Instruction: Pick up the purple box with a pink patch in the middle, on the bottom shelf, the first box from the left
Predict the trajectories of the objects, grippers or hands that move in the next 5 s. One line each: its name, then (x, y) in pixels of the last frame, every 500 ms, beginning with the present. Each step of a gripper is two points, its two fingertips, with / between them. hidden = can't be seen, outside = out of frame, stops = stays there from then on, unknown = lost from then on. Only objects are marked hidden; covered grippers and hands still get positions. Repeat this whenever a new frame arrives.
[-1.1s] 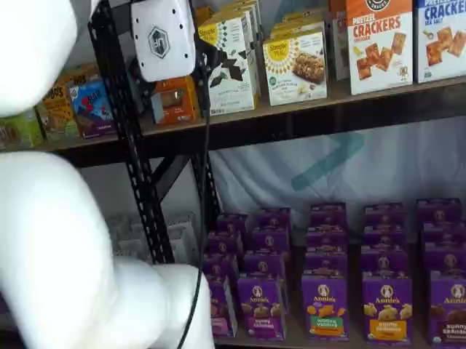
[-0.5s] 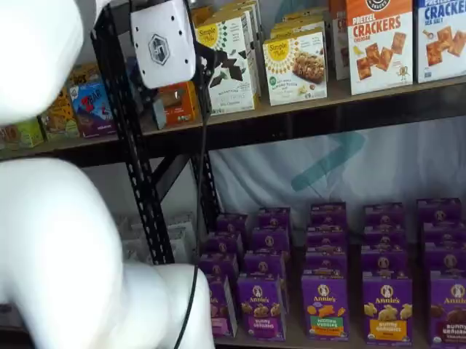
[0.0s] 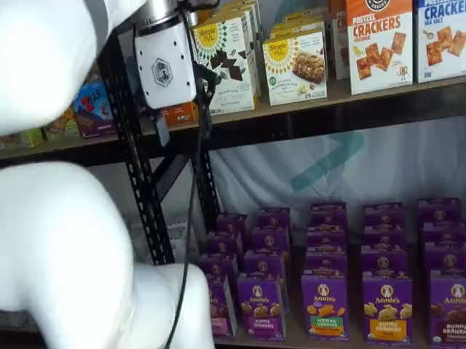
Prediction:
gripper: (166, 139)/(205, 132) (172, 167)/(210, 164) (180, 205)/(216, 204) (190, 233)/(224, 232) (194, 260)/(225, 261) (198, 280)/(228, 281) (202, 292)/(231, 294) (205, 296)/(233, 298) (206, 294)/(233, 296) (205, 288)/(230, 290) (206, 280)/(230, 281)

